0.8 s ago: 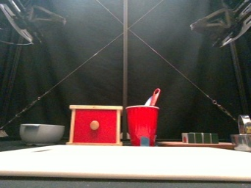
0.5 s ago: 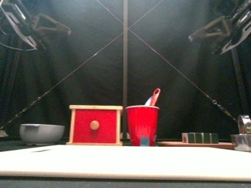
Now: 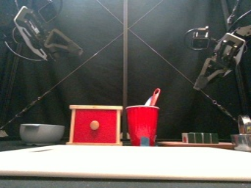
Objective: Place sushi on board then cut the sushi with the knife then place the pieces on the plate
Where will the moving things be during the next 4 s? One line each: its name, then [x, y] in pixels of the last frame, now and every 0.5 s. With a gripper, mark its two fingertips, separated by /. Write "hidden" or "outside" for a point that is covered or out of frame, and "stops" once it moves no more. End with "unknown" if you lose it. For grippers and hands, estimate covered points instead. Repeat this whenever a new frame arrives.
green toy sushi roll: [200, 138] [200, 138] [200, 138] [200, 138] [200, 138] [201, 137] [199, 123] [196, 108] [189, 104]
robot's left gripper: [72, 48]/[72, 47] [73, 48]/[72, 48] [73, 49]/[73, 48] [73, 49]/[73, 49] [73, 49]/[73, 49] [73, 50]/[73, 50] [72, 51]/[72, 51] [70, 54]/[70, 54] [70, 54]/[69, 54]
robot's right gripper: [193, 86]/[192, 88] [195, 95]/[192, 102] [197, 113]/[192, 114] [195, 129]/[189, 129] [195, 140]/[189, 140] [195, 140]/[191, 140] [189, 118]/[190, 123] [187, 98]/[192, 108] [171, 95]/[185, 105]

